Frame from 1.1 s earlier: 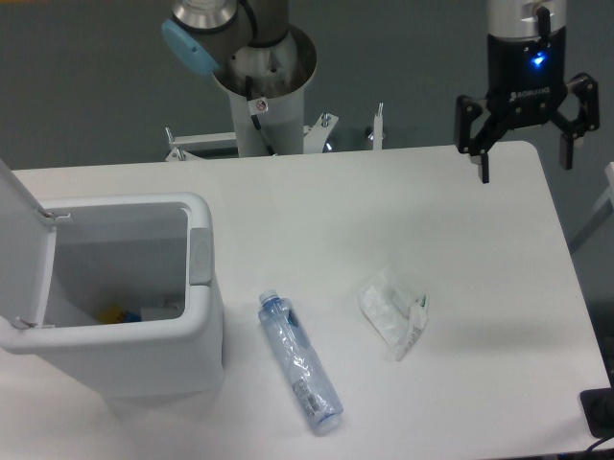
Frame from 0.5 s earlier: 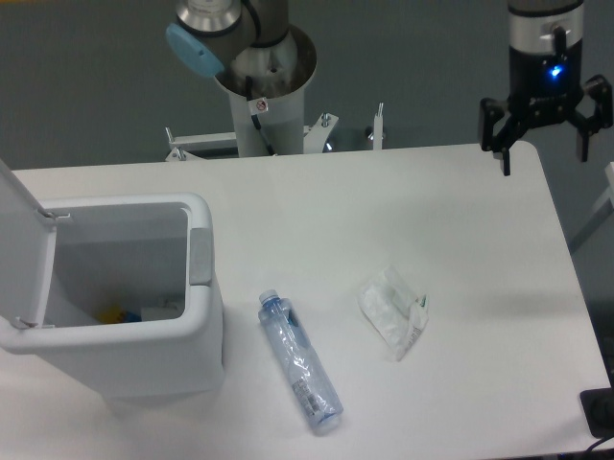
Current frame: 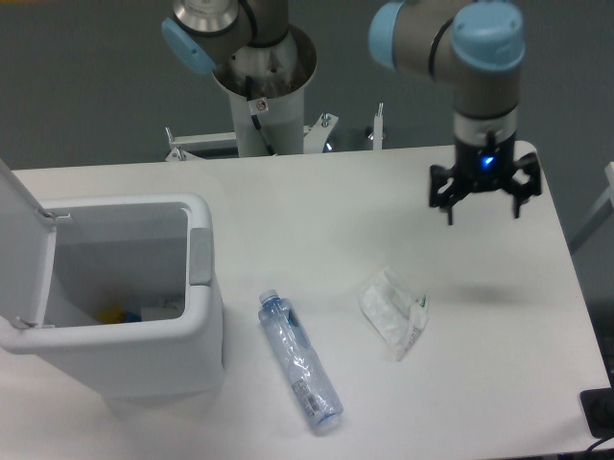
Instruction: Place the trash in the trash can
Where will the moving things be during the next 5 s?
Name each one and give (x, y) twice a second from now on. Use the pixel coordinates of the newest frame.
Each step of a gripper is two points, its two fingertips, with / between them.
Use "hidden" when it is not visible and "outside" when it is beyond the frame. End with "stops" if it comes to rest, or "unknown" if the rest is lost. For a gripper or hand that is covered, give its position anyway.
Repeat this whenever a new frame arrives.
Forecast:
crumpled white plastic wrapper: (393, 312) (393, 312) (394, 313) (400, 311) (418, 316) (423, 327) (338, 310) (137, 260) (148, 295) (158, 313) (158, 313)
gripper: (527, 205)/(465, 213) (448, 271)/(395, 270) (423, 291)/(380, 289) (413, 289)/(413, 289) (434, 285)/(434, 285) (476, 313)/(476, 313) (367, 267)/(367, 267) (157, 219)/(157, 219) (164, 242)/(90, 224) (266, 232)/(185, 223) (407, 352)/(347, 367)

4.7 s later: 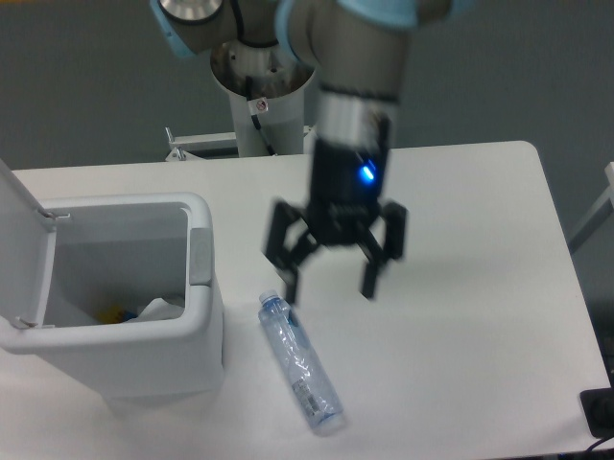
clear plastic bottle: (300, 362) (300, 362) (300, 362) (300, 362) (301, 362) (305, 364) (309, 363) (342, 370) (371, 352) (298, 306) (187, 280)
gripper: (361, 283)/(290, 285) (401, 366)/(345, 385) (357, 391)/(303, 407) (345, 390)/(293, 405) (345, 384)/(294, 399) (336, 388)/(298, 399) (335, 389)/(302, 399) (366, 397)/(332, 408) (424, 393)/(383, 404) (351, 311)/(294, 313) (166, 312)/(107, 304)

